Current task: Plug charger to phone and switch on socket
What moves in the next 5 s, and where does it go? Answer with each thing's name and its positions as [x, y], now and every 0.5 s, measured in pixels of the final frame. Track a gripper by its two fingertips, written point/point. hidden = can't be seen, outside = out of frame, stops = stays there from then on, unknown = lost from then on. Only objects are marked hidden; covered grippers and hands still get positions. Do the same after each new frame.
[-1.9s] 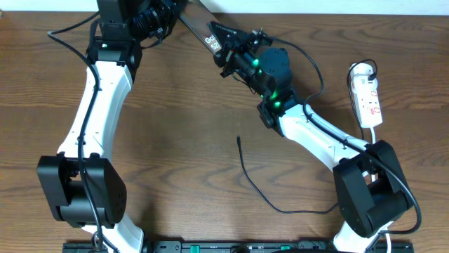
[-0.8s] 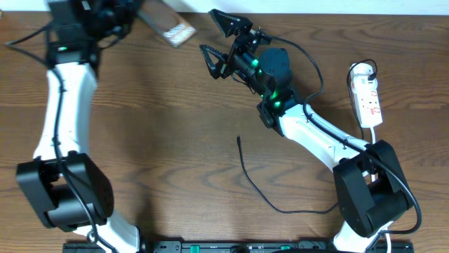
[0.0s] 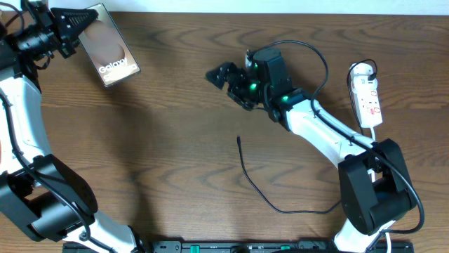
robot's right gripper: [209, 77]/[228, 93] [229, 102]/[258, 111] [229, 137]/[260, 142] [223, 150]/[251, 151] [229, 148]/[252, 149] [230, 147]/[253, 148] [229, 149]/[252, 150] [228, 146]/[250, 147] [233, 146]/[248, 147] [236, 147]/[247, 147] [238, 147]/[245, 148]

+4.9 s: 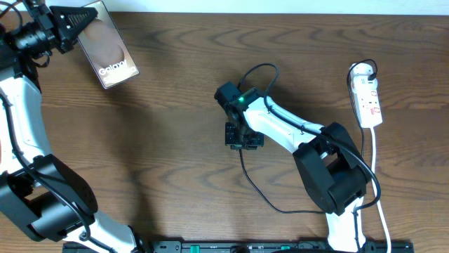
Galaxy smartphone: [106, 44] [106, 44] [106, 44] [106, 44] [106, 44] [114, 44] [117, 44] [119, 41] [126, 38] stops
black charger cable: [309, 212] [309, 212] [309, 211] [302, 207] [295, 202] [281, 183] [270, 163] [267, 155] [266, 149] stops
robot's left gripper: [97, 12]/[97, 12] [97, 12]/[97, 12] [97, 12]/[97, 12] [97, 12]/[97, 12] [97, 12]/[97, 12] [109, 12]/[109, 12] [112, 12]/[111, 12] [114, 9]/[114, 8] [119, 6]/[119, 5] stops
robot's right gripper: [237, 147]/[245, 148] [239, 147]/[243, 147] [240, 147]/[240, 147] [238, 146]/[238, 146] [198, 143]/[198, 143] [172, 136]/[172, 136] [160, 118]/[160, 118] [153, 105]/[153, 105] [154, 95]/[154, 95] [155, 91]/[155, 91] [155, 90]/[155, 90]

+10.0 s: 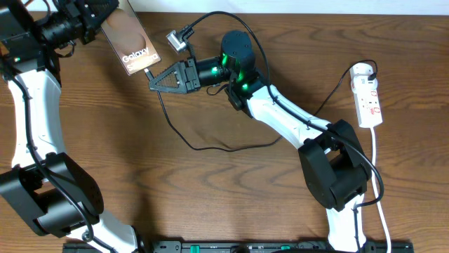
black charger cable: [267, 145] [266, 145] [265, 145] [265, 144] [264, 144] [263, 142] [265, 143] [266, 142] [272, 152] [286, 176] [297, 193]
robot's left gripper: [120, 3]/[120, 2] [118, 2]/[118, 1] [117, 1]/[117, 1] [117, 1]/[117, 1] [117, 1]/[117, 1] [122, 3]/[122, 3] [112, 5]/[112, 4] stops
robot's right gripper: [151, 85]/[151, 85] [150, 83]/[150, 83] [150, 82]/[150, 82] [149, 82]/[149, 82] [144, 85]/[144, 85] [142, 78]/[142, 78] [151, 74]/[151, 74] [151, 77]/[151, 77] [154, 87]/[154, 87] [190, 97]/[190, 97] [249, 106]/[249, 106]

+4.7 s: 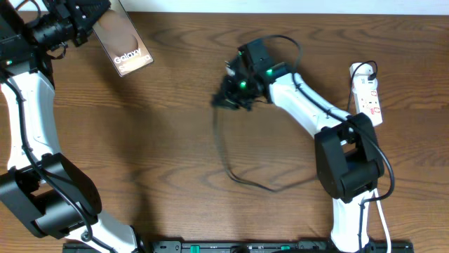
Galaxy smartphone: [119, 35] [119, 35] [119, 35] [119, 35] [119, 35] [119, 35] [119, 35] [119, 35] [123, 36] [132, 37] [138, 38]
black charger cable: [291, 186] [301, 197] [312, 208] [317, 214] [318, 217] [319, 219] [313, 213] [300, 200] [290, 188] [283, 175] [279, 167]
robot's left gripper: [110, 3]/[110, 3] [110, 4]/[110, 3] [110, 3]/[110, 3] [110, 4]/[110, 3] [110, 3]/[110, 3] [110, 4]/[110, 3] [111, 4]/[110, 3] [111, 4]/[111, 3] [121, 5]/[120, 4] [125, 5]/[125, 4] [139, 8]/[139, 8]
robot's right gripper: [215, 104]/[215, 104] [257, 110]/[257, 110] [258, 125]/[258, 125] [261, 138]/[261, 138] [263, 146]/[263, 146] [261, 149]/[261, 149] [241, 140]/[241, 140] [201, 129]/[201, 129] [184, 126]/[184, 126] [176, 113]/[176, 113] [173, 105]/[173, 105]

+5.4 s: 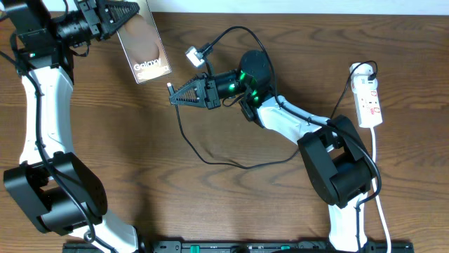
Galaxy smartphone: [141, 39] [151, 38] [152, 37] [153, 38] [154, 38] stops
robot's left gripper: [140, 8]/[140, 8] [151, 7]/[151, 7] [151, 7]/[152, 7] [154, 7]/[154, 7] [154, 8]/[154, 7] [154, 8]/[154, 8] [154, 8]/[154, 8] stops

